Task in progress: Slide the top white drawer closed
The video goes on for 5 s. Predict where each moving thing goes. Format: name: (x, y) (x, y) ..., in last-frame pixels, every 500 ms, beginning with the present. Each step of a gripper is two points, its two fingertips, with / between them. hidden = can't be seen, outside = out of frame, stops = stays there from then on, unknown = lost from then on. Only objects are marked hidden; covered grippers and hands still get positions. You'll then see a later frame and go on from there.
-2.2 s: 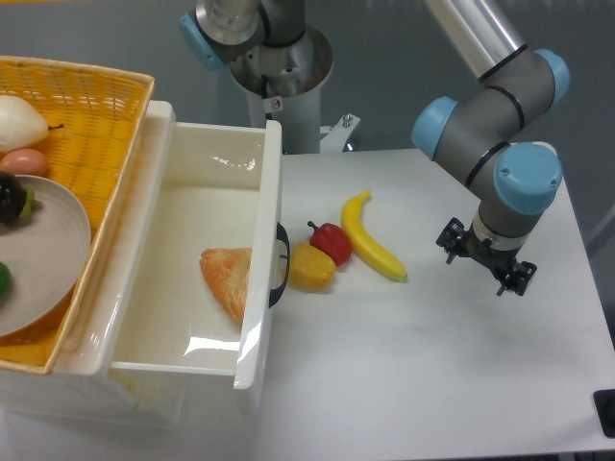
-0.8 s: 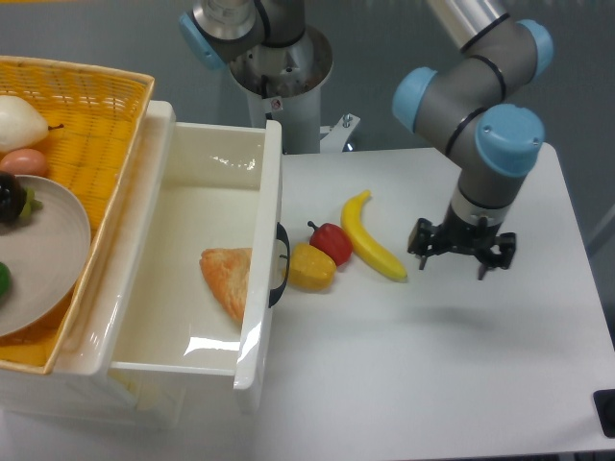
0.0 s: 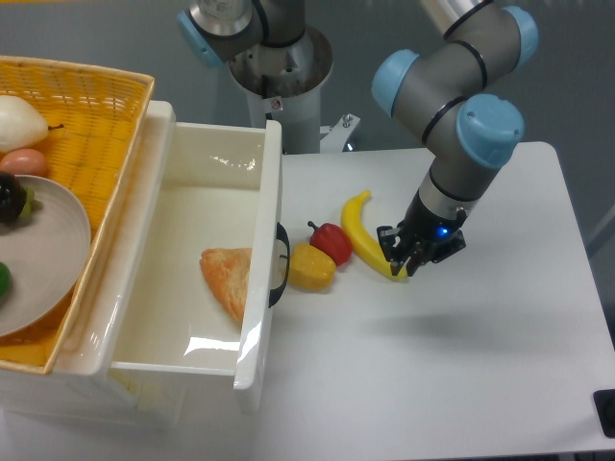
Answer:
white drawer with black handle: (204, 255) (204, 255) (204, 255) (204, 255) (204, 255) (202, 255) (198, 255) (185, 254) (171, 253) (157, 253) (143, 253)
triangular orange pastry: (232, 279) (232, 279) (232, 279) (232, 279) (232, 279) (230, 279) (227, 279) (214, 278) (199, 277) (183, 276) (167, 276)
gripper: (410, 271)/(393, 270) (363, 265)/(353, 264) (324, 274)/(319, 273) (318, 273)/(313, 272) (306, 271)/(301, 270) (297, 265)/(292, 264) (287, 263)/(281, 262) (274, 262)/(268, 261) (260, 261)/(254, 259) (242, 261)/(236, 259) (227, 260)/(220, 258)

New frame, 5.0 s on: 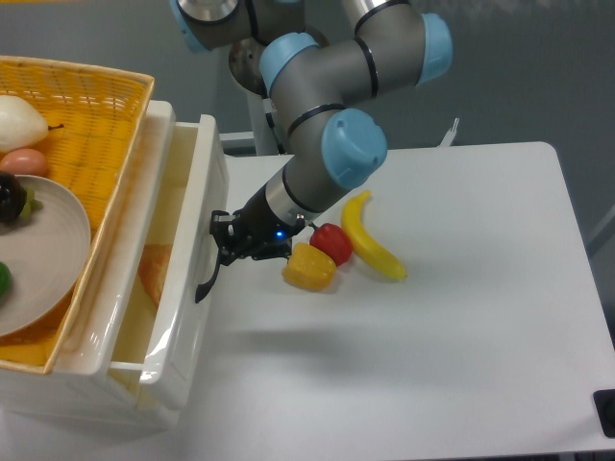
white drawer with black handle: (143, 253) (129, 253) (118, 253) (112, 253) (105, 255) stops
gripper: (227, 260)/(220, 258) (211, 260)/(204, 258) (202, 265)/(195, 263) (195, 273)/(188, 271) (189, 275)/(182, 274) (200, 280)/(191, 278) (286, 280)/(277, 279) (380, 270)/(372, 270) (434, 270)/(425, 268) (470, 270)/(454, 265) (495, 263)/(458, 251)

